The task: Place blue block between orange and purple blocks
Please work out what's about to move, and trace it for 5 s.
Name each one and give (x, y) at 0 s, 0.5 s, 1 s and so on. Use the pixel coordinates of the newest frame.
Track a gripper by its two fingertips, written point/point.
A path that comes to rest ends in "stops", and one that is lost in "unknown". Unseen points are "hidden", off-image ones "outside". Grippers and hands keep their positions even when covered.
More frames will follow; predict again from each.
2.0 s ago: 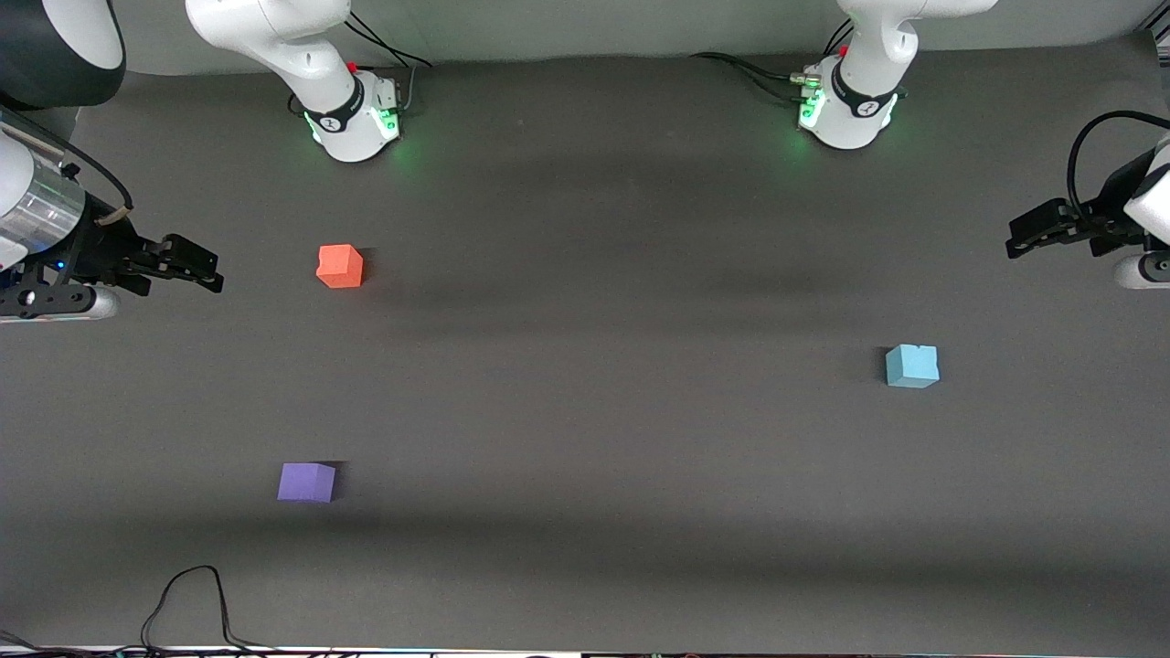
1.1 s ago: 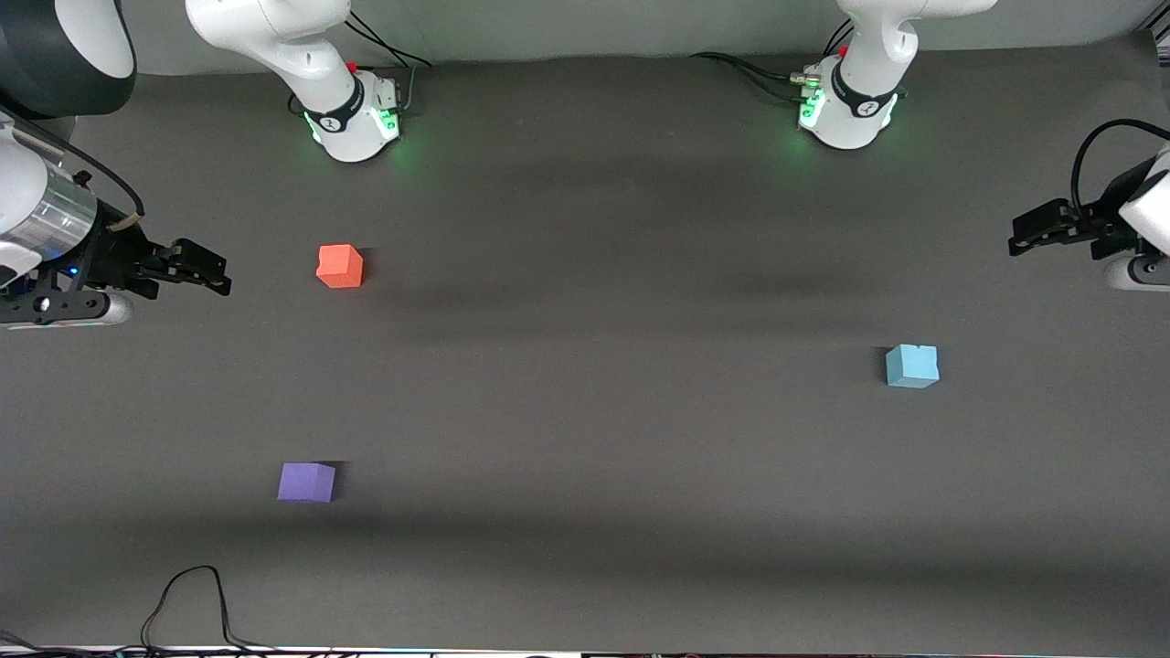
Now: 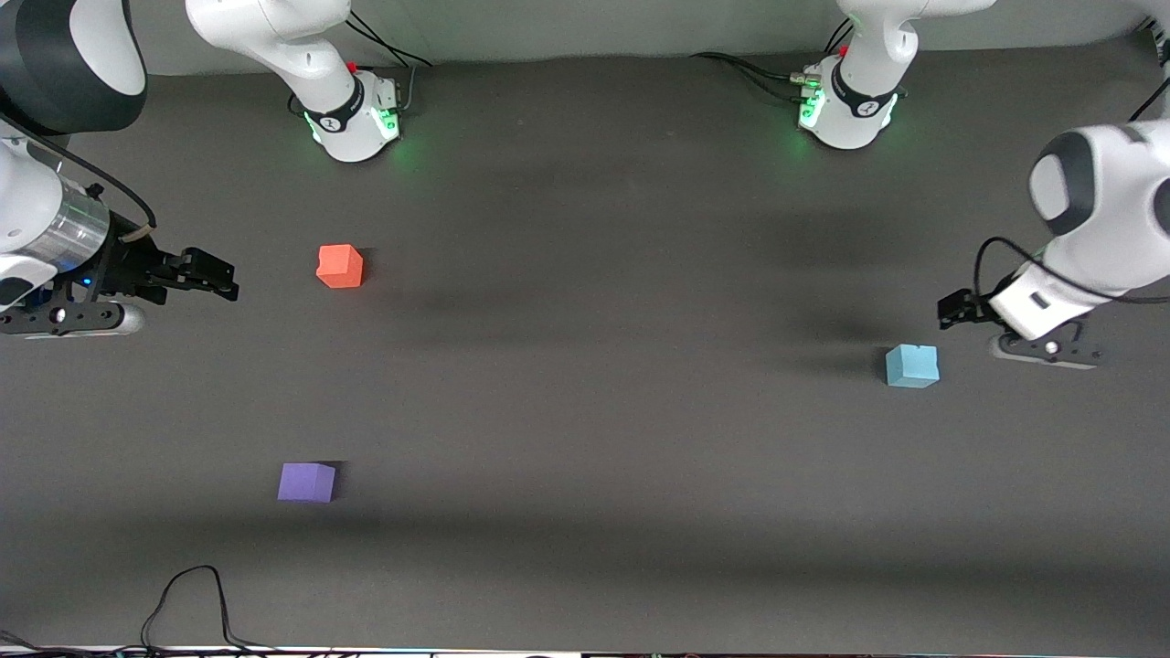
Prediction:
light blue block: (912, 366) (912, 366) (912, 366) (911, 366) (910, 368) (923, 374) (833, 365) (667, 341) (617, 334) (599, 331) (580, 328)
robot's left gripper: (944, 325)/(1003, 332) (901, 346)/(954, 356) (881, 352)/(931, 362) (881, 346)/(929, 359) (891, 352)/(922, 360) (905, 358)/(937, 365) (827, 348)/(862, 350) (643, 320)/(675, 322) (566, 307)/(591, 310) (562, 312)/(592, 317) (566, 319)/(617, 323)

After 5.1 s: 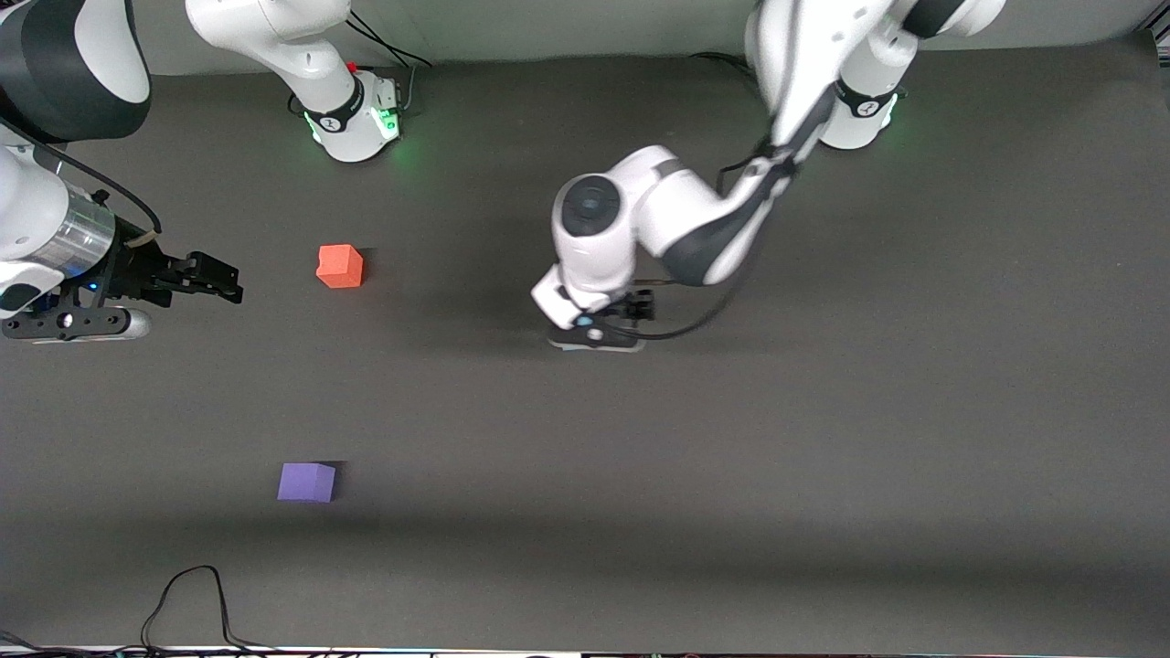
light blue block: (578, 327) (578, 327) (578, 327) (578, 327) (578, 327) (578, 327) (579, 327) (580, 327) (574, 330) (505, 331) (358, 321)
robot's left gripper: (577, 319)/(630, 322) (813, 309)/(880, 313) (985, 272)/(1060, 278) (1020, 260)/(1098, 264) (1021, 253)/(1101, 258) (1024, 263)/(1104, 264) (1019, 269)/(1098, 265) stops
robot's right gripper: (173, 300)/(238, 297) (174, 300)/(239, 297) (220, 299)/(285, 292) (375, 332)/(435, 322) (495, 324)/(549, 313) (541, 313)/(591, 307) (559, 318)/(606, 313) (548, 327)/(595, 323) (556, 332)/(585, 329) (486, 333)/(519, 331) (317, 318)/(351, 320)

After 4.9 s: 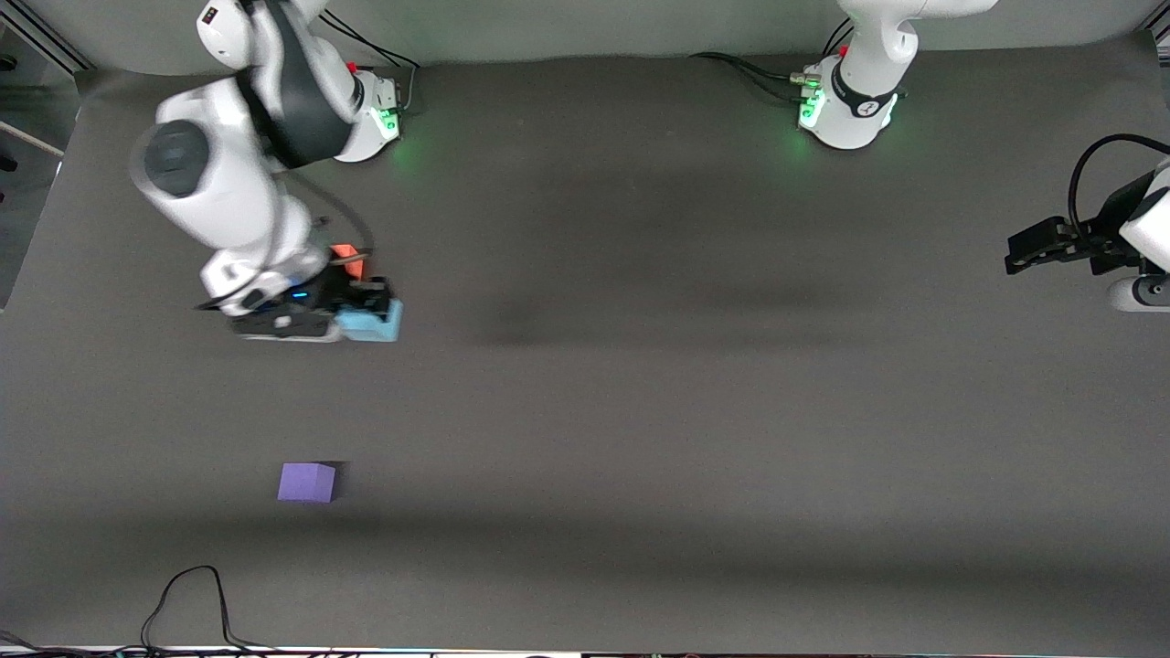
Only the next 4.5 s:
light blue block: (373, 318) (280, 338) (310, 353) (323, 358) stops
robot's right gripper: (347, 315)/(382, 317) (260, 337)/(290, 337) (296, 355)/(324, 353) (305, 358)/(332, 356) (303, 359)/(343, 356) (274, 366)/(321, 362) (210, 345)/(267, 338) (211, 312)/(277, 301) (175, 299)/(242, 286) (155, 288)/(221, 276)

